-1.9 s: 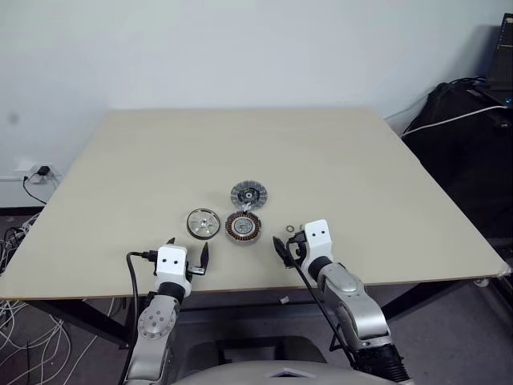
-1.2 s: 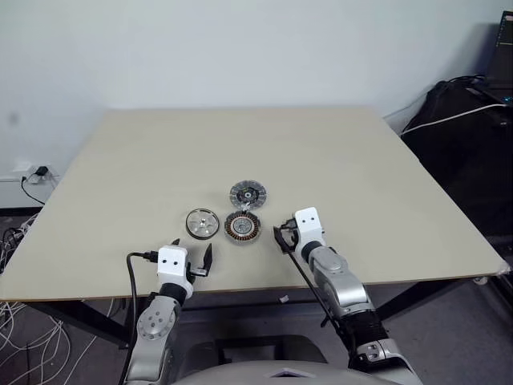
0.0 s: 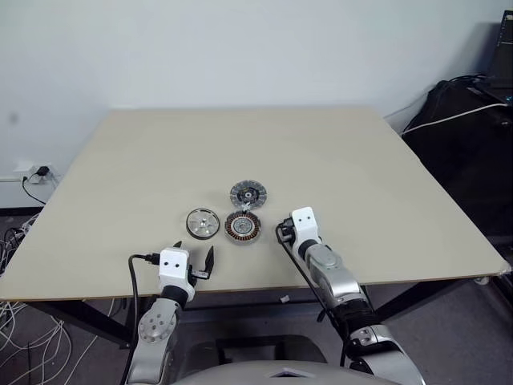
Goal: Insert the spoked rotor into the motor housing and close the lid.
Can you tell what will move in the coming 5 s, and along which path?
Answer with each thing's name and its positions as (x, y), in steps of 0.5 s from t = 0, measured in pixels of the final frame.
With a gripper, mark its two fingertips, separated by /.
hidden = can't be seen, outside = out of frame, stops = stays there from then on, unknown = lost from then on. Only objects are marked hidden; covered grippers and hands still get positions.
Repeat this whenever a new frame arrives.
left gripper: (180, 241)/(212, 245) (181, 241)/(213, 245) (182, 240)/(214, 245) (182, 240)/(214, 244) (181, 239)/(213, 243) (181, 239)/(213, 243) (182, 239)/(214, 244) (182, 239)/(214, 244) (182, 240)/(214, 244) (179, 240)/(211, 244) (166, 244)/(193, 236)
right gripper: (285, 227)/(292, 225) (267, 226)/(274, 224) (249, 225)/(256, 222) (239, 225)/(245, 221) (238, 225)/(245, 221) (239, 224)/(245, 220) (239, 224)/(244, 221) (238, 225)/(243, 221) (238, 225)/(243, 221) (242, 225)/(245, 222) (249, 225)/(252, 222)

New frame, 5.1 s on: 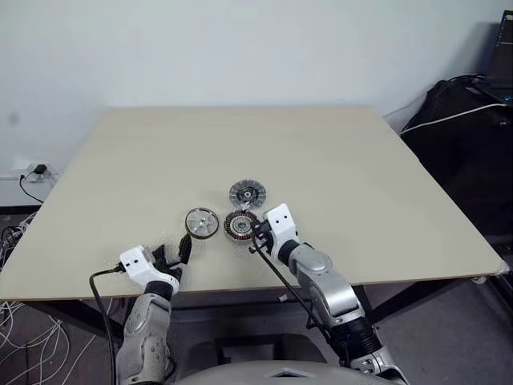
spoked metal rotor: (203, 224) (203, 224) (203, 223) (203, 222) (204, 216) (194, 221) (219, 218) (244, 216) (244, 217) (246, 220) (244, 222)
left gripper: (163, 245)/(188, 234) (183, 233)/(203, 220) (194, 231)/(207, 221) (206, 227)/(209, 221) (205, 228)/(208, 224) (196, 234)/(198, 230) (219, 232)/(221, 228) (242, 229)/(244, 224) stops
right gripper: (251, 225)/(254, 222) (249, 224)/(252, 222) (248, 229)/(251, 228) (247, 237)/(249, 235) (248, 235)/(251, 233) (251, 240)/(253, 238) stops

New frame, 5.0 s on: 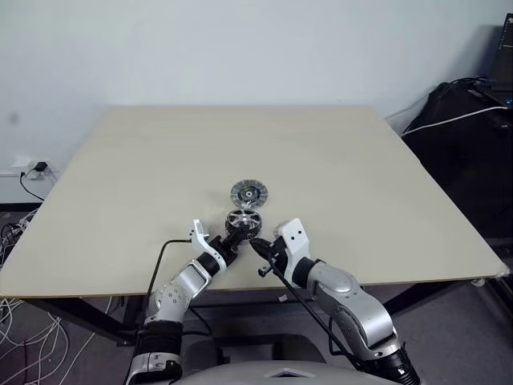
left gripper: (246, 229)/(248, 225) (243, 227)/(245, 222) (234, 224)/(240, 221) (215, 226)/(230, 229) (216, 227)/(227, 230) (219, 231)/(224, 232) (222, 233)/(225, 234) stops
right gripper: (249, 241)/(252, 239) (249, 241)/(252, 239) (248, 241)/(250, 239) (248, 237)/(251, 236) (245, 231)/(248, 229) (240, 226)/(244, 224) (238, 227)/(243, 220) (237, 240)/(247, 220) (244, 249)/(248, 215) (245, 250)/(247, 213) (242, 245)/(244, 211)

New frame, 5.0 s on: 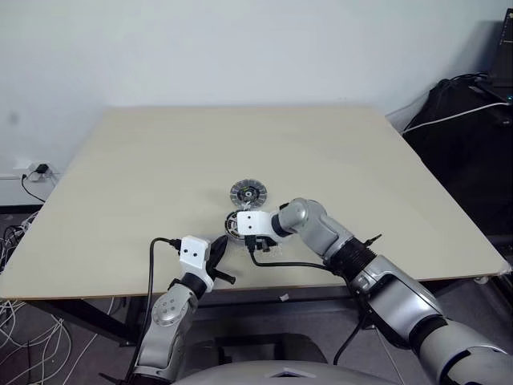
spoked metal rotor: (243, 225) (244, 225) (260, 221) (273, 222) (278, 230) (274, 234) (270, 235) (271, 235) stops
motor housing with copper coils: (243, 227) (244, 226) (259, 223) (272, 224) (277, 232) (274, 236) (270, 237) (271, 237) (271, 237) stops
round grey motor lid: (248, 195) (252, 196) (277, 196) (298, 202) (307, 214) (302, 216) (296, 215) (297, 216) (297, 216) (297, 216) (305, 220)
right gripper: (242, 245)/(244, 211) (244, 242)/(247, 212) (256, 238)/(265, 208) (265, 238)/(280, 209) (267, 244)/(282, 213) (258, 246)/(274, 214) (252, 250)/(269, 218) (260, 260)/(269, 223) (271, 262)/(276, 224) (276, 261)/(280, 224) (275, 251)/(278, 221)

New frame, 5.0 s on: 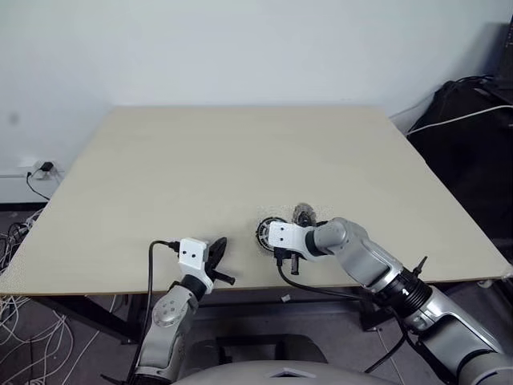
round grey motor lid: (305, 220) (302, 223) (301, 226) (299, 229) (298, 233) (298, 233) (298, 232) (296, 232) (283, 234) (269, 237) (269, 239)
left gripper: (224, 237)/(227, 238) (224, 237)/(226, 238) (225, 237)/(227, 238) (225, 237)/(228, 238) (224, 236)/(227, 237) (224, 235)/(227, 237) (224, 235)/(227, 237) (225, 236)/(228, 237) (229, 243)/(232, 245) (234, 252)/(236, 253) (235, 251)/(237, 253)
right gripper: (275, 251)/(278, 221) (268, 255)/(273, 223) (259, 260)/(267, 227) (251, 265)/(261, 230) (223, 203)/(237, 184) (291, 192)/(288, 175) (309, 233)/(311, 225) (302, 241)/(305, 238) (283, 240)/(286, 237) (264, 238)/(267, 234) (260, 239)/(263, 236)

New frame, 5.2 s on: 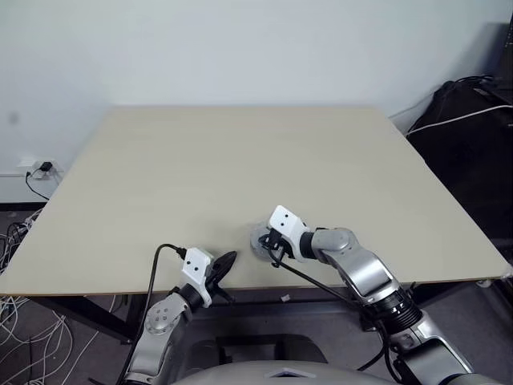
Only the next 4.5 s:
right gripper: (258, 240)/(261, 237) (256, 238)/(260, 235) (257, 238)/(262, 232) (256, 236)/(268, 223) (256, 237)/(275, 218) (259, 244)/(275, 226) (258, 245)/(273, 228) (256, 245)/(273, 227) (255, 241)/(273, 224) (255, 237)/(273, 220)

